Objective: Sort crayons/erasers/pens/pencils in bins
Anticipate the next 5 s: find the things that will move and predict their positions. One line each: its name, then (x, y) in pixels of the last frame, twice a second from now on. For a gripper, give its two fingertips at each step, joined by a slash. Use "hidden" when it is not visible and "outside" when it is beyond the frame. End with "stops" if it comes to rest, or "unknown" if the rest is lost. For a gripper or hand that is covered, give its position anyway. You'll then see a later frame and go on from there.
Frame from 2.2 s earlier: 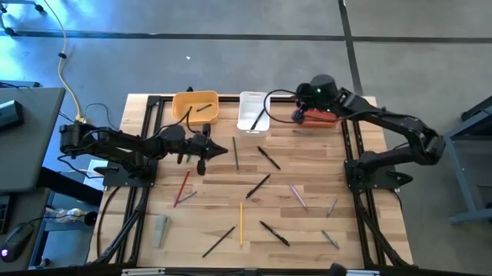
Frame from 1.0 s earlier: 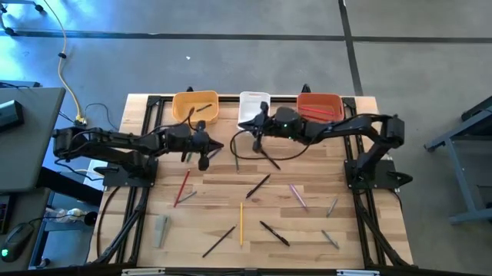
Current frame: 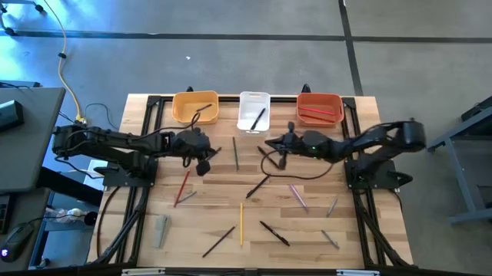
dark gray crayon: (214, 153) (214, 153) (215, 154) (215, 154) (214, 152) hidden hidden hidden hidden hidden (208, 118)
robot's left gripper: (216, 153)/(216, 153) (213, 150)/(214, 154) (214, 150)/(216, 155) (213, 154)/(213, 155) (215, 145)/(215, 145) (202, 112)/(202, 112) (199, 109)/(199, 109) (201, 109)/(201, 110) (201, 106)/(203, 109) (208, 107)/(208, 107) (220, 137)/(220, 137)
robot's right gripper: (265, 143)/(265, 143) (273, 150)/(273, 150) stops

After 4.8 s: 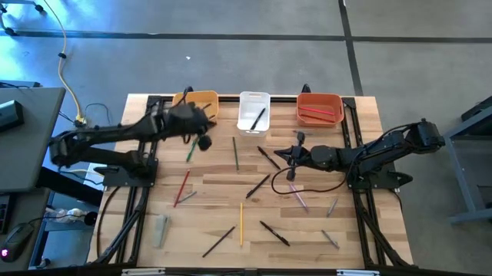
pink pen: (298, 196) (298, 196) (298, 196) hidden (298, 196) (296, 197) (279, 174) hidden hidden hidden hidden
robot's left gripper: (216, 125)/(216, 125) (218, 148)/(218, 148) (215, 156)/(215, 156) stops
robot's right gripper: (274, 153)/(274, 153) (273, 159)/(273, 159) (293, 184)/(294, 183) (303, 207)/(308, 201) (305, 206)/(308, 202) (305, 205)/(306, 204) (287, 187)/(288, 186) (260, 124)/(261, 124) (259, 119)/(260, 118) (259, 121)/(261, 120) (254, 117)/(257, 114)

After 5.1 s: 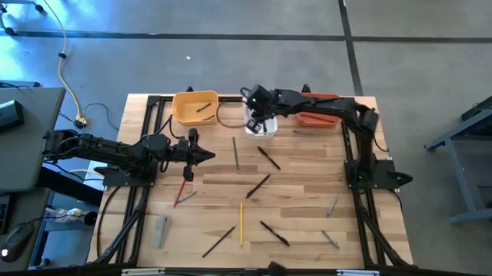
robot's left gripper: (215, 156)/(215, 156) (215, 156)/(215, 156) (215, 156)/(215, 156) (215, 156)/(215, 156) (215, 158)/(215, 158) (217, 164)/(217, 164) (205, 180)/(205, 182) (184, 182)/(187, 187) (185, 177)/(188, 181) (183, 176)/(185, 179) (185, 176)/(185, 176)
robot's right gripper: (255, 116)/(256, 114) (261, 139)/(261, 139) (256, 132)/(256, 132) (253, 130)/(253, 130) (255, 145)/(255, 145) (266, 164)/(266, 164) (267, 170)/(267, 170) (267, 170)/(267, 170) stops

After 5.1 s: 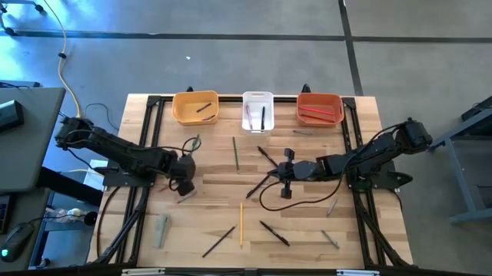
red pencil: (176, 182) (196, 178) (211, 176) (224, 173) (230, 172) (232, 170) (243, 162) hidden hidden hidden (316, 115)
robot's left gripper: (188, 176)/(188, 176) (206, 175)/(206, 175) (228, 171)/(228, 171) (233, 165)/(233, 165) (233, 164)/(233, 164) (231, 162)/(230, 164) (220, 160)/(220, 164) (218, 164)/(218, 164) stops
robot's right gripper: (267, 174)/(267, 174) (264, 174)/(264, 174) (249, 177)/(249, 177) (233, 176)/(233, 169) (226, 171)/(226, 169) (227, 171)/(227, 170) (252, 144)/(253, 143) (303, 101)/(303, 100) (314, 105)/(314, 105) (316, 108)/(316, 108) (317, 109)/(317, 109)

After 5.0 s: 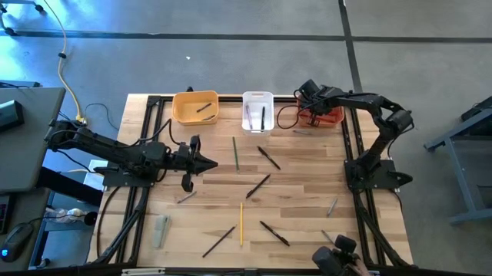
black pen: (268, 158) (268, 158) (268, 158) (268, 158) (268, 158) (268, 158) (268, 158) (268, 158) (266, 159) (259, 142) (255, 113)
robot's left gripper: (218, 165)/(218, 165) (218, 165)/(218, 165) (218, 165)/(218, 165) (218, 165)/(218, 165) (218, 165)/(218, 165) (218, 165)/(218, 165) (216, 163)/(216, 163) (215, 163)/(215, 163) (216, 160)/(216, 160) (214, 145)/(214, 145) (214, 141)/(214, 141)
robot's right gripper: (317, 109)/(317, 109) (318, 109)/(320, 104) (318, 100)/(319, 98) (292, 96)/(292, 96) (281, 121)/(281, 121) (280, 147)/(280, 147) (275, 168)/(278, 163) (275, 167)/(279, 163) (278, 166)/(278, 166) (268, 151)/(268, 150) (261, 117)/(262, 117)

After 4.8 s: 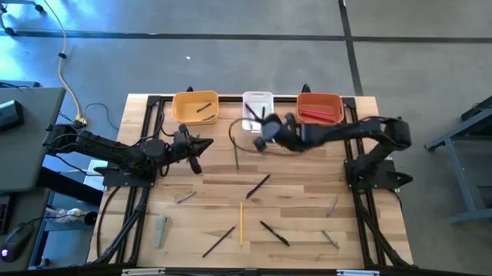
robot's left gripper: (214, 140)/(214, 140) (213, 140)/(213, 140) (213, 140)/(213, 140) (214, 140)/(214, 140) (214, 142)/(214, 142) (215, 148)/(215, 148) (217, 149)/(217, 149) (214, 151)/(214, 151) (199, 154)/(199, 155) (195, 163)/(197, 166) (189, 187)/(191, 192)
robot's right gripper: (264, 125)/(264, 124) (262, 116)/(263, 116) (262, 117)/(263, 116) (262, 117)/(265, 115) (254, 110)/(254, 110) (264, 121)/(264, 121) (272, 129)/(272, 129) (272, 125)/(272, 125) stops

